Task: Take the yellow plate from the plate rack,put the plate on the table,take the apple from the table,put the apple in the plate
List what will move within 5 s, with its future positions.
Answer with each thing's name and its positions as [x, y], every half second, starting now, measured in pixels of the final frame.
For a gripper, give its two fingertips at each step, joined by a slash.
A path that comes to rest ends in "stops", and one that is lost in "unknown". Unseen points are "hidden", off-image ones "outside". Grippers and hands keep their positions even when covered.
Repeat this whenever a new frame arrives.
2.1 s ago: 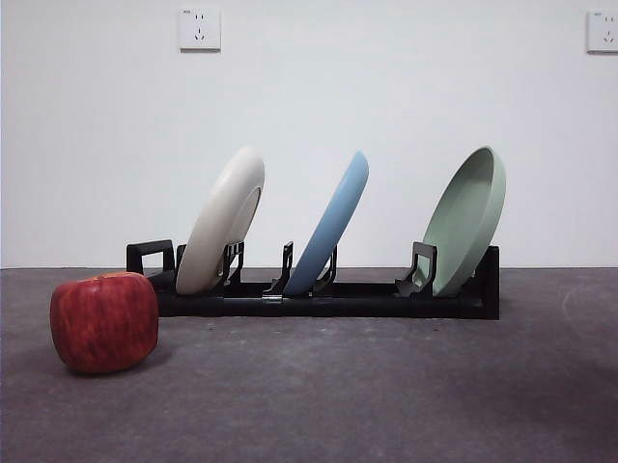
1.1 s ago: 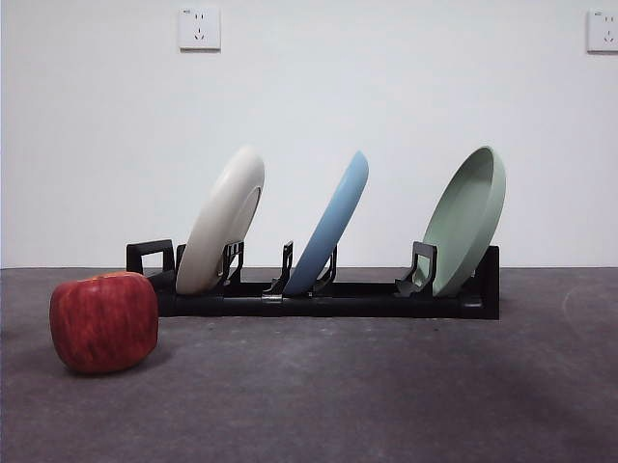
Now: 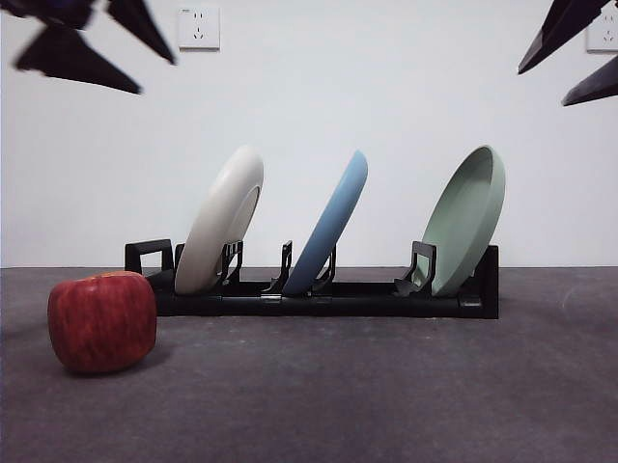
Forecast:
white plate: [220, 220] [220, 220] [220, 220] [222, 220] [225, 193] [210, 90] [212, 27] [261, 69] [351, 295] [355, 358] [355, 358]
left gripper: [141, 92]/[175, 64] [233, 135]/[264, 109] [233, 173]/[273, 158] [247, 160]/[267, 153] [256, 128]/[263, 129] [258, 90]/[266, 92] outside outside [436, 277]/[447, 281] [438, 363]/[449, 371] [366, 154]/[432, 162]
right gripper: [519, 73]/[563, 104] [519, 73]/[563, 104] [518, 73]/[563, 104] [517, 73]/[561, 104] [518, 73]/[561, 104] [518, 73]/[562, 104] [518, 73]/[562, 104] [519, 72]/[563, 102] [516, 52]/[560, 85] [514, 52]/[559, 84] [484, 12]/[529, 48]

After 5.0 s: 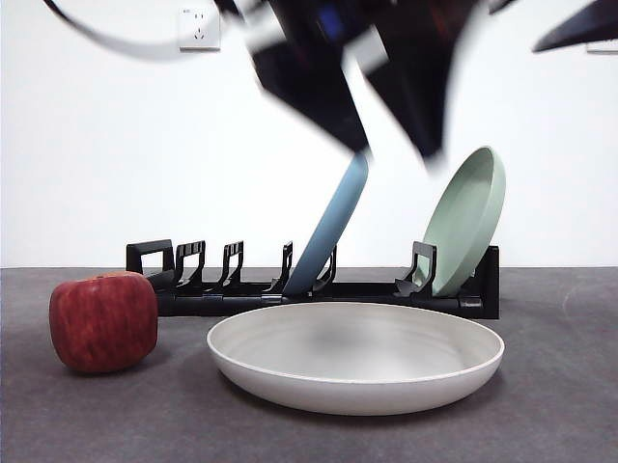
red apple: [104, 322] [104, 322] [104, 322] [111, 321] [132, 233] [227, 130] [389, 98] [363, 289] [339, 308] [342, 315] [341, 315]
right gripper: [489, 13]/[533, 50] [363, 0]/[418, 25] [181, 53]/[259, 86] [68, 242]/[162, 243] [71, 272]/[167, 257] [167, 163]/[255, 167] [334, 130]/[403, 151] [317, 335]/[390, 320] [296, 354]/[369, 335] [295, 358]/[376, 337] [291, 348]/[378, 328]

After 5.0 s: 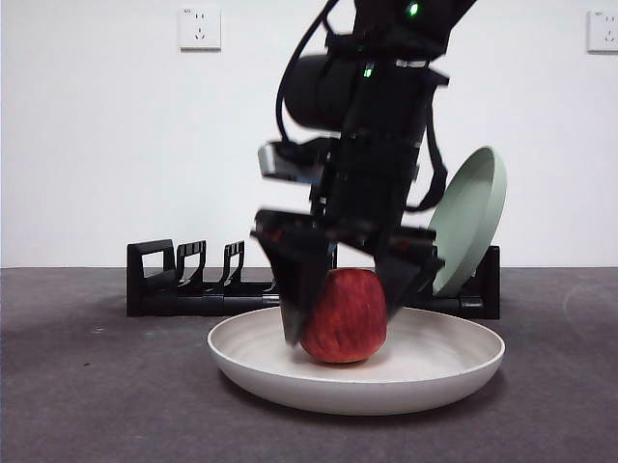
right gripper: [291, 347]/[379, 328] [330, 156]/[381, 158] outside [519, 28]/[524, 42] [532, 50]/[537, 57] [532, 50]/[537, 57] [531, 50]/[536, 57] [531, 50]/[536, 57] [532, 50]/[537, 57] outside outside

